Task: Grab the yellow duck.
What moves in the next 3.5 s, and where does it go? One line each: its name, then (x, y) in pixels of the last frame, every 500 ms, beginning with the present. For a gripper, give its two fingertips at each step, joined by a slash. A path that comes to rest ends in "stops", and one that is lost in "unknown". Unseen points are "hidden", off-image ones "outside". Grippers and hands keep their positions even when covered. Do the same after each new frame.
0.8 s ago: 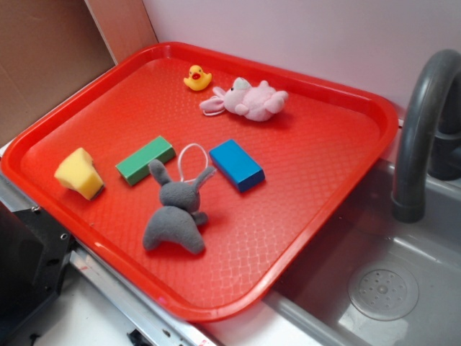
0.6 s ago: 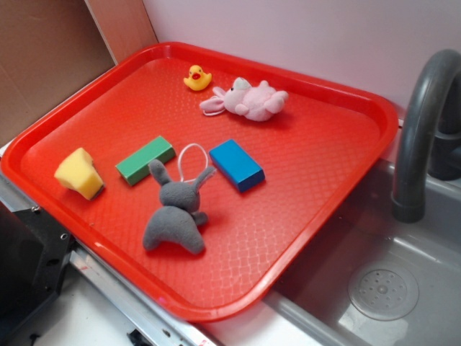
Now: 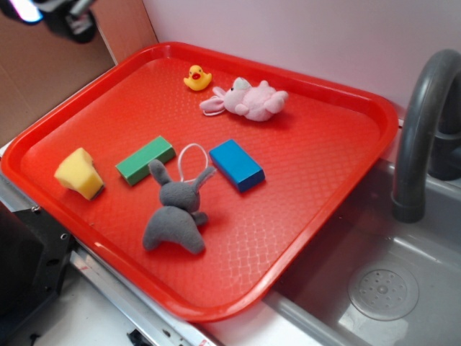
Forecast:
yellow rubber duck: (197, 79) (197, 79) (197, 79) (197, 79) (200, 77) (179, 60) (159, 42) (139, 25)
robot's right gripper: (41, 15)/(82, 28) (95, 27)/(143, 33) (115, 41)/(164, 41) (137, 51)/(183, 50) (160, 61)/(202, 59) (181, 83)/(211, 82) (173, 69)/(197, 71) (138, 17)/(163, 20)

